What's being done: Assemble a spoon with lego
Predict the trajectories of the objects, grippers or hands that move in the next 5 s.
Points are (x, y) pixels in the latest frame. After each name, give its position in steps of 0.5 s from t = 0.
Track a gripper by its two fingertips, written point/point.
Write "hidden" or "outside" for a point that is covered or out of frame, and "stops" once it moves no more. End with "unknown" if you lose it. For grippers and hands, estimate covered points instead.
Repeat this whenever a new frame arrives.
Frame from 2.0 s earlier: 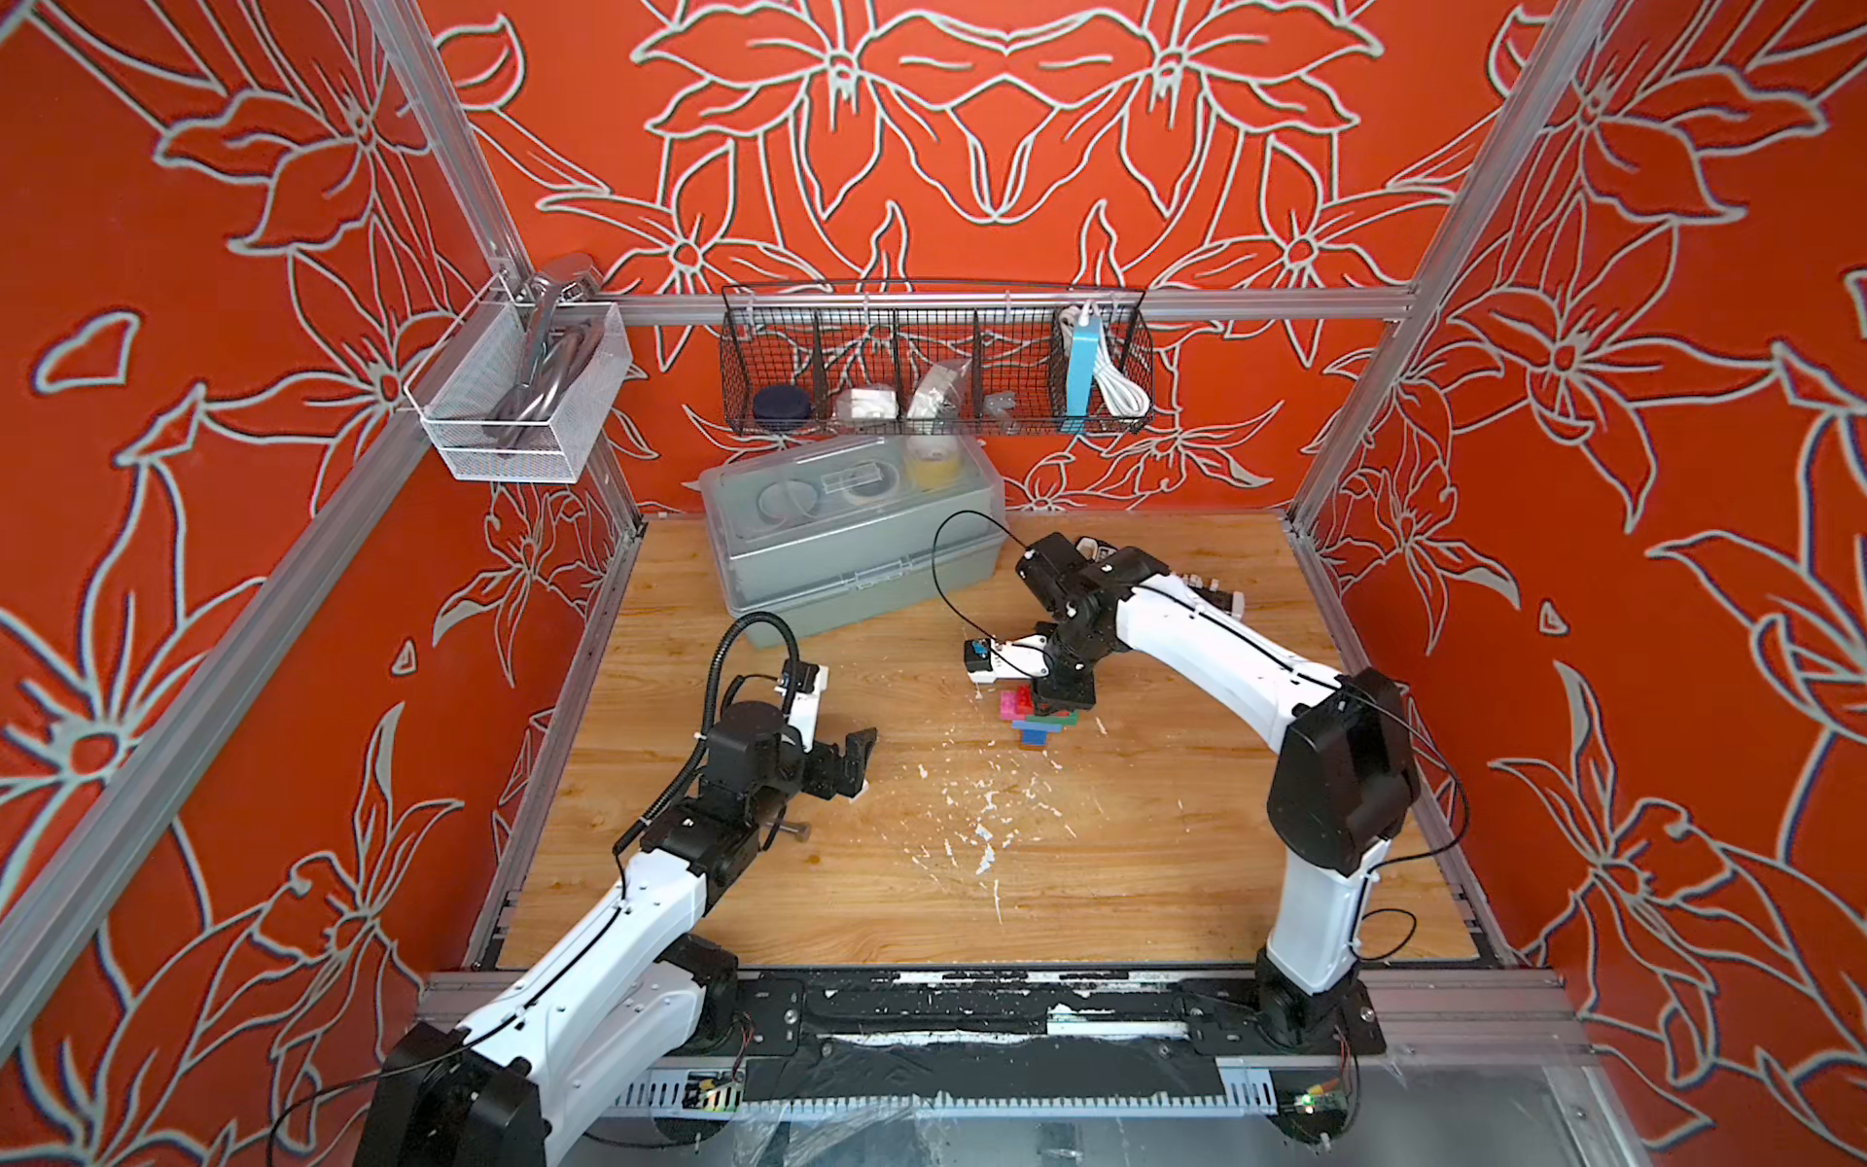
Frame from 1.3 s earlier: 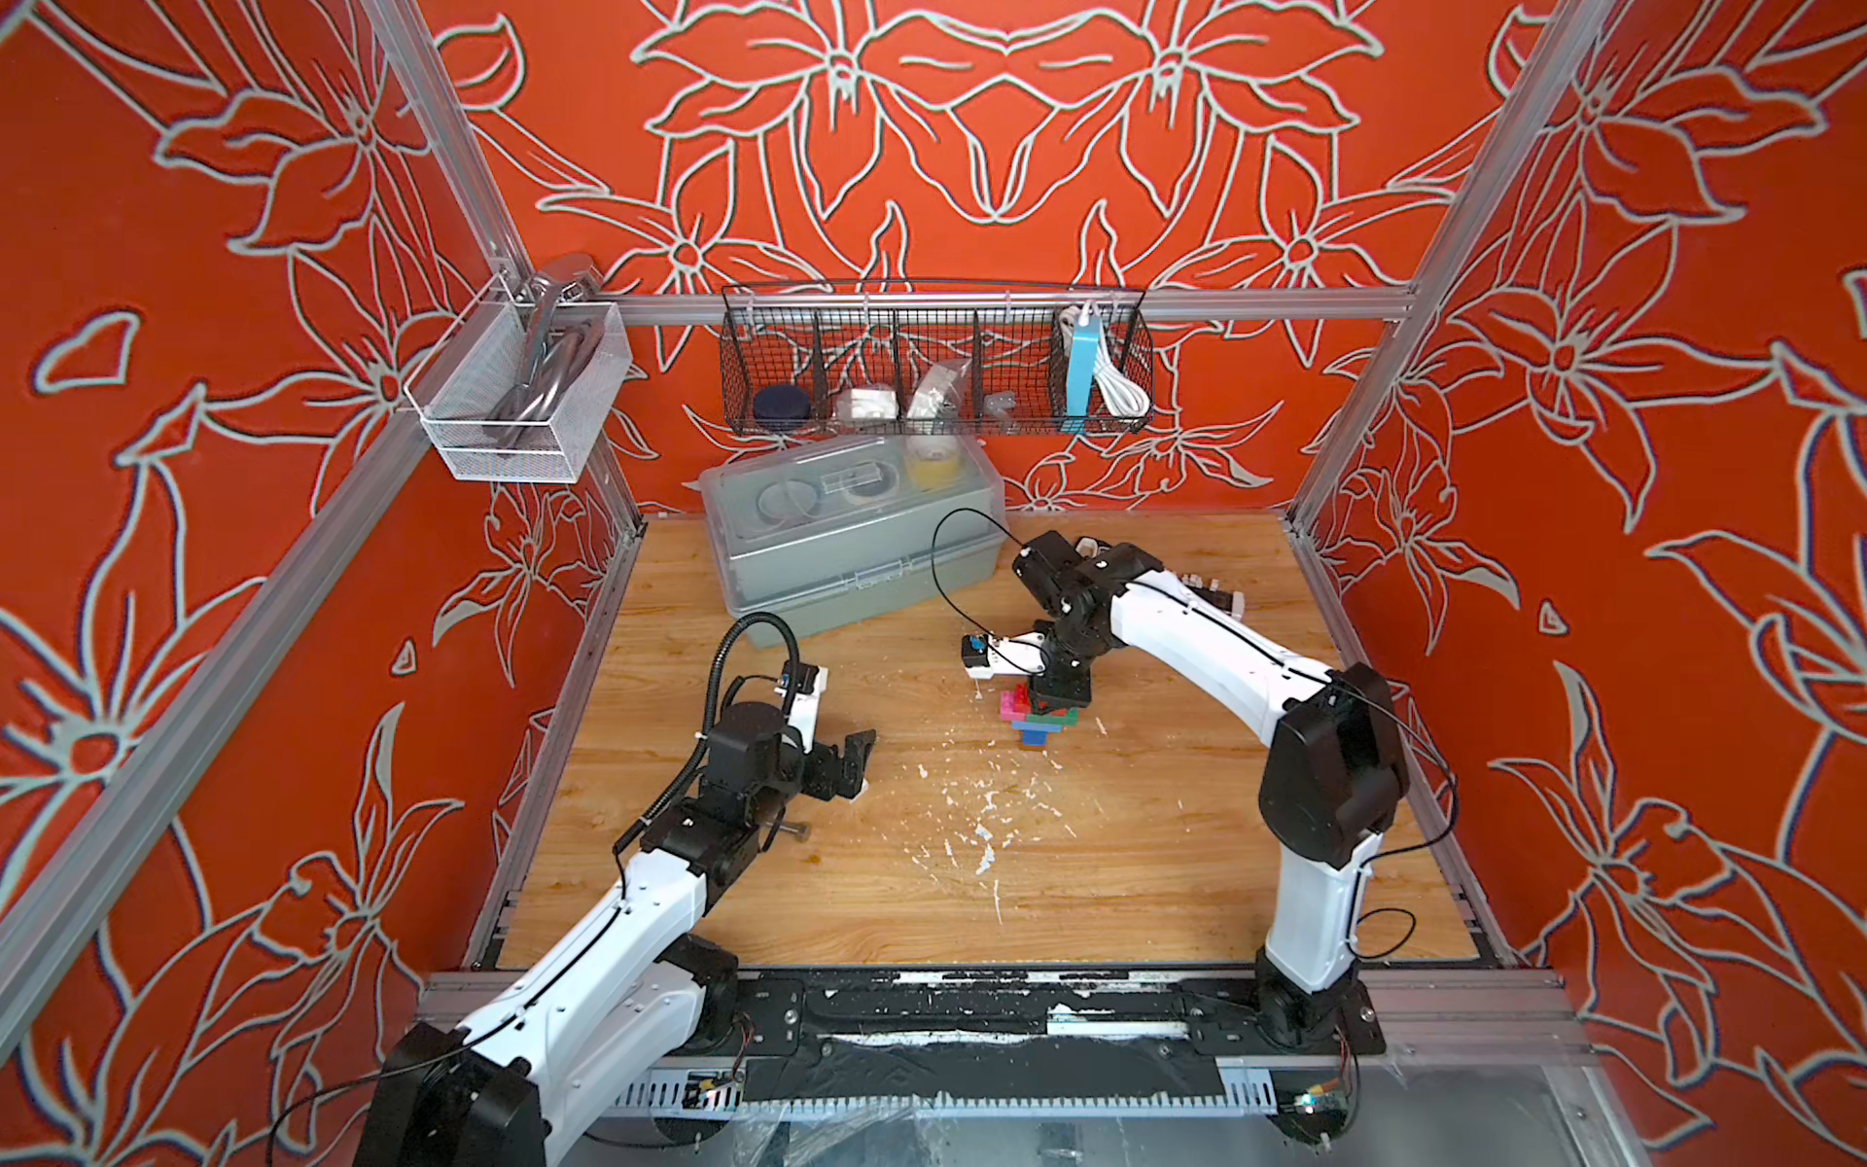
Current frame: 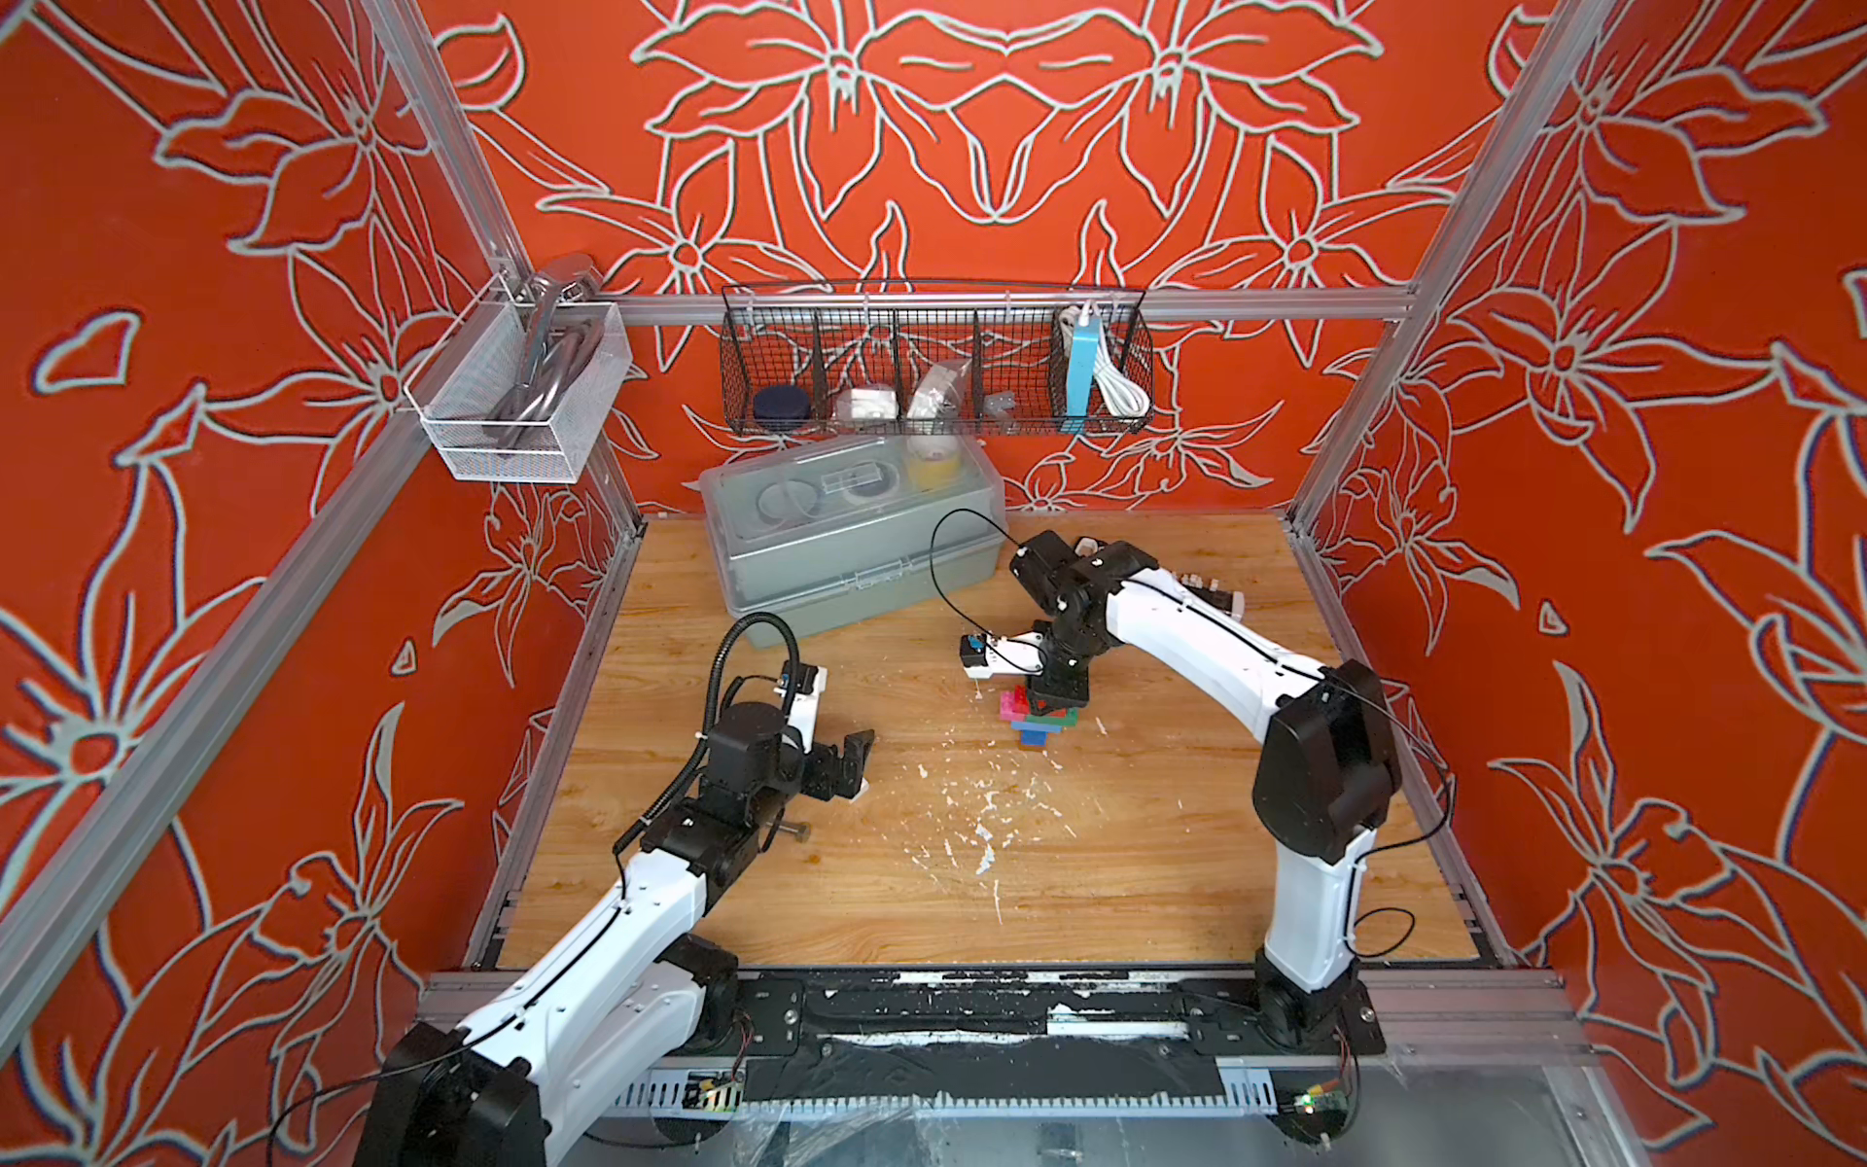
small white lego brick: (852, 785) (852, 785) hidden hidden hidden hidden hidden hidden (922, 779) (922, 779) hidden
robot's left gripper: (804, 715)/(871, 736) (804, 710)/(872, 731) (805, 722)/(876, 742) (805, 778)/(879, 785) (824, 784)/(893, 789) (838, 773)/(889, 780) (859, 789)/(897, 795) (902, 775)/(929, 781) (853, 728)/(905, 734) (770, 741)/(823, 729) (774, 737)/(826, 726)
robot's right gripper: (1036, 712)/(1036, 692) (1038, 724)/(1039, 687) (1039, 699)/(1045, 654) (1034, 651)/(1058, 605) (1036, 655)/(1063, 609) (1034, 658)/(1060, 611) (1033, 658)/(1060, 611) (1035, 653)/(1063, 608) (1019, 653)/(1047, 607) (929, 760)/(948, 720) (916, 795)/(933, 761)

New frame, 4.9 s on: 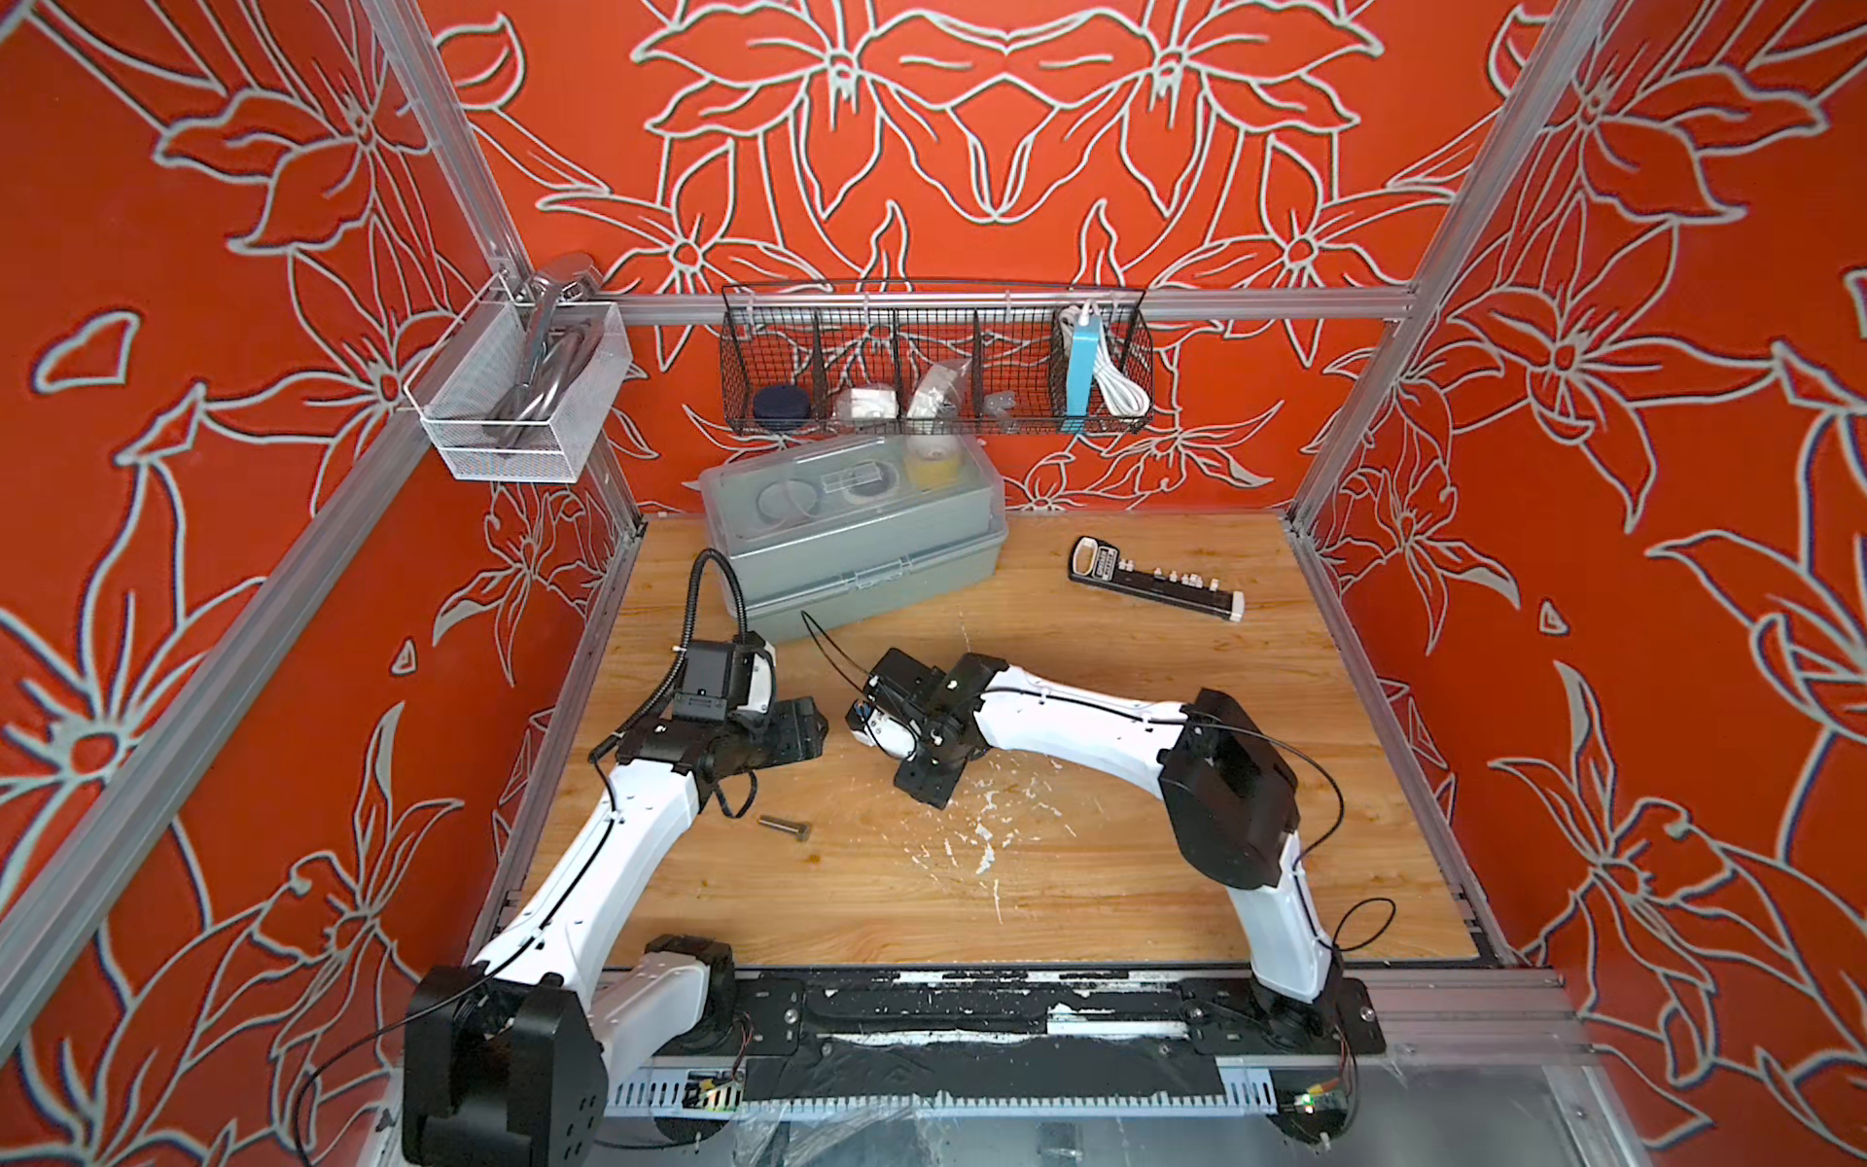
small white lego brick: hidden hidden hidden hidden hidden (1094, 645) (1068, 662) (1046, 676) stops
robot's left gripper: (773, 737)/(825, 726) (776, 735)/(828, 724) (777, 735)/(829, 724) (792, 724)/(843, 718) (855, 750)/(904, 757) stops
robot's right gripper: (917, 797)/(934, 761) (918, 791)/(928, 771) (918, 787)/(928, 767) (954, 709)/(963, 688) (1070, 654)/(1078, 632) (1099, 652)/(1104, 628) (1070, 670)/(1071, 647) (1052, 683)/(1052, 661) (1047, 693)/(1046, 671) stops

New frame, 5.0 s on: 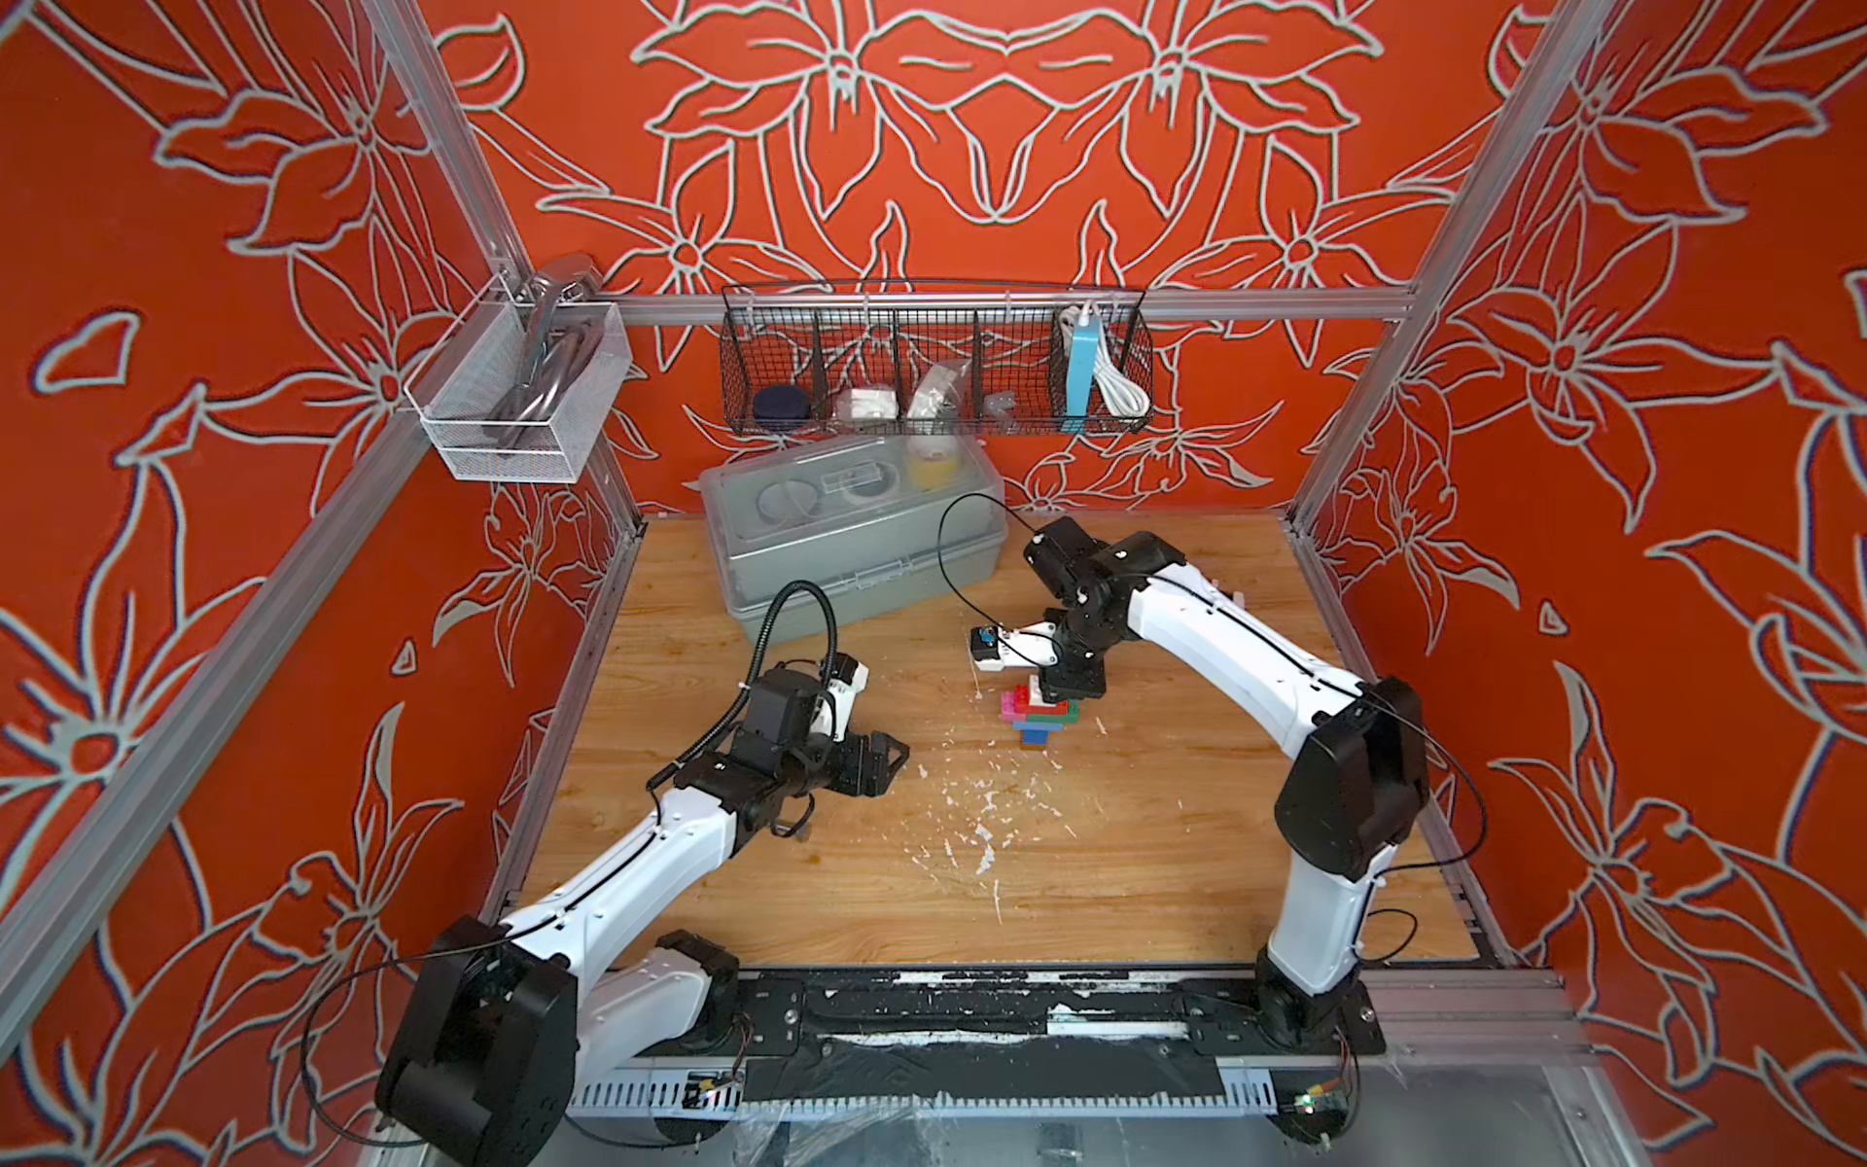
multicolored lego stack: (1036, 721) (1036, 721) (1036, 721) (1036, 721) (1036, 721) (1036, 721) (1036, 721) (1026, 722) (1016, 723) (1006, 724) (985, 698)
robot's right gripper: (1047, 700)/(1046, 679) (1046, 701)/(1044, 679) (1045, 700)/(1043, 679) (1046, 703)/(1044, 677) (1050, 719)/(1048, 667) (1046, 716)/(1044, 663) (1037, 722)/(1036, 686) (1036, 712)/(1036, 691) (1030, 709)/(1032, 688) (1016, 711)/(1028, 703) (993, 692)/(1002, 695)

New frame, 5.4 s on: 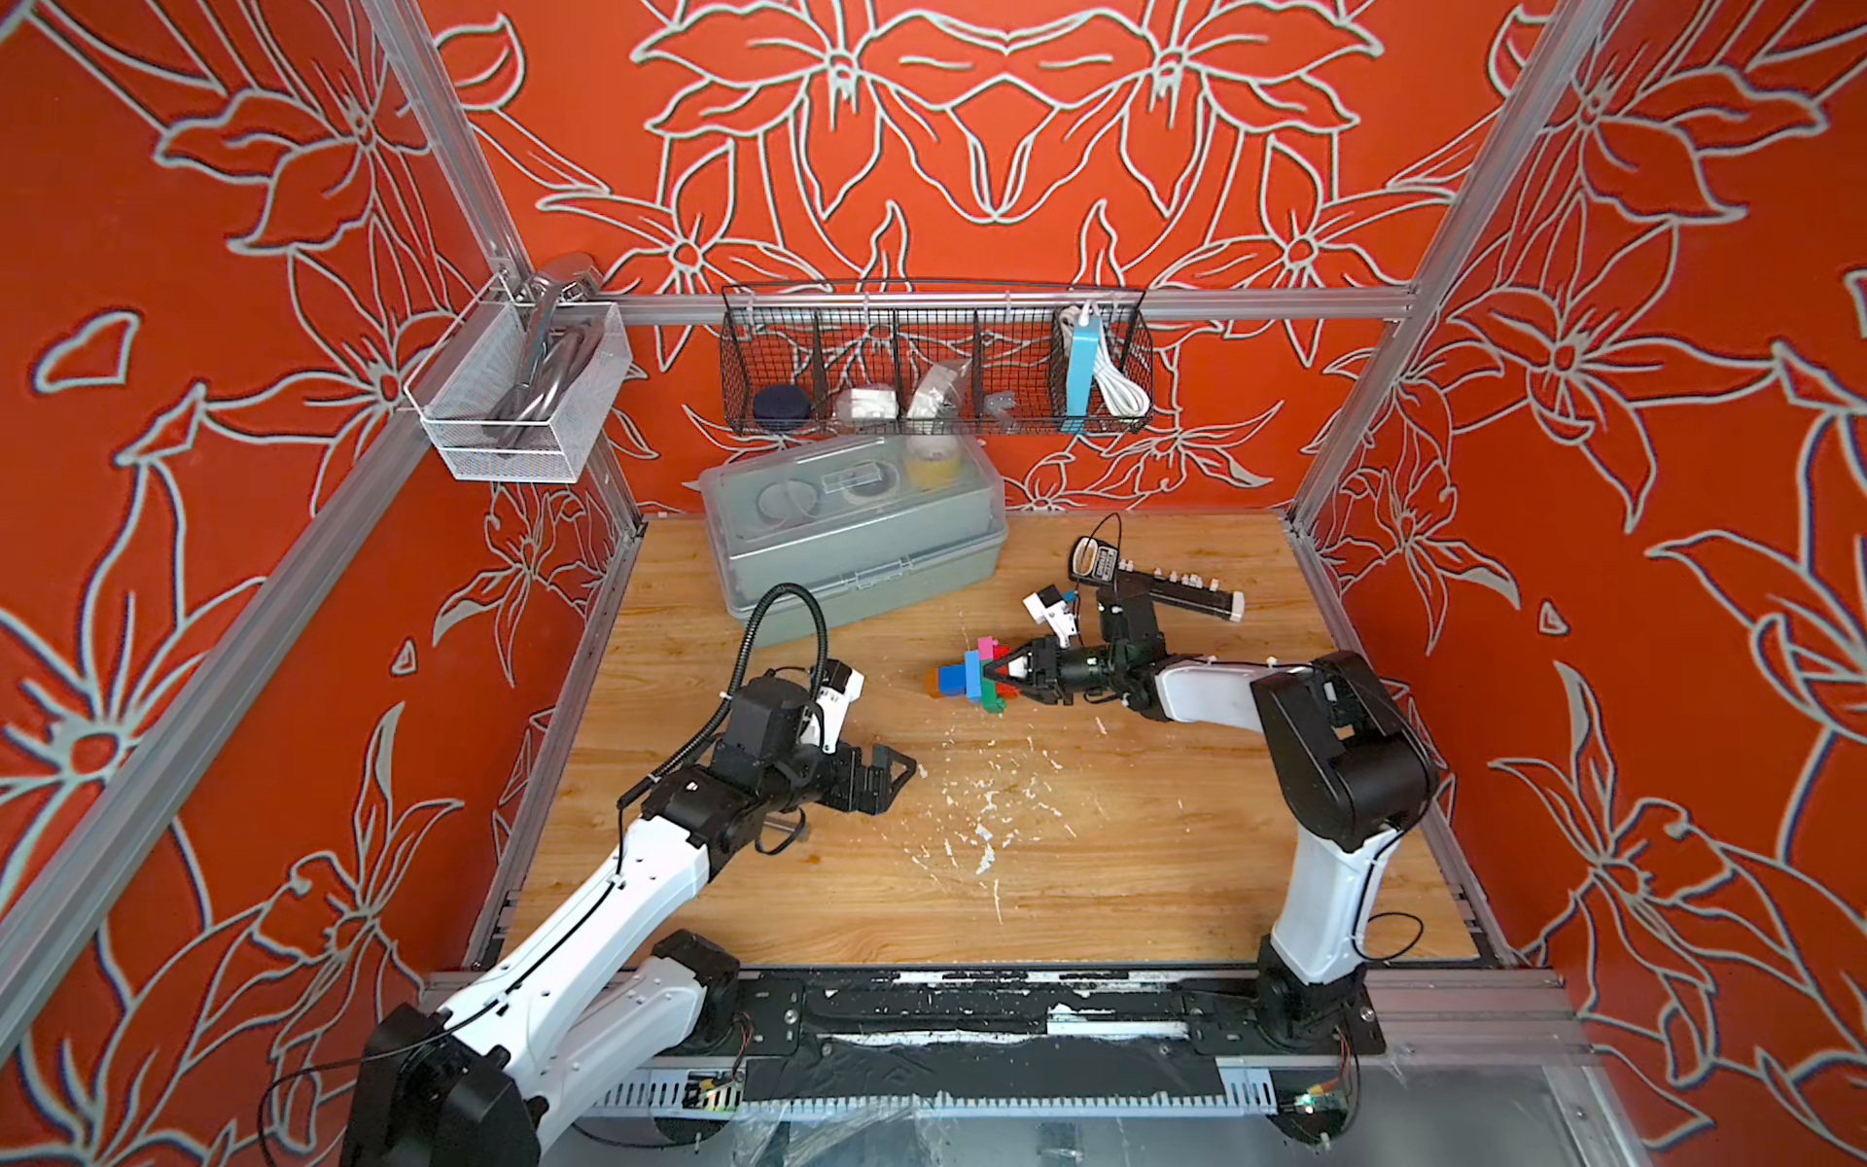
red lego brick: (1001, 674) (1005, 689) (1010, 703) (1030, 705) (1048, 701) (1053, 699) (1053, 697) (1049, 694) stops
small white lego brick: (1015, 668) (1019, 686) (1025, 705) (1044, 705) (1063, 698) (1068, 696) (1067, 694) (1060, 686) (1047, 675) stops
multicolored lego stack: (969, 677) (970, 691) (975, 702) (993, 704) (1012, 701) (1019, 701) (1022, 704) (1027, 709) stops
robot's left gripper: (853, 752)/(913, 767) (853, 752)/(913, 767) (852, 751)/(912, 766) (851, 746)/(913, 761) (885, 717)/(944, 728) (937, 702)/(993, 716) (986, 673)/(1038, 688) (997, 715)/(1050, 733) (1013, 735)/(1070, 755) (784, 666)/(858, 673) (713, 720)/(785, 713)
robot's right gripper: (986, 672)/(993, 679) (987, 683)/(992, 692) (990, 698)/(998, 712) (1001, 681)/(1026, 708) (1033, 675)/(1074, 698) (1071, 672)/(1122, 693) (1089, 663)/(1143, 682) (1112, 650)/(1166, 670) (1135, 650)/(1191, 669) (1226, 680)/(1304, 698) (1239, 705)/(1318, 723)

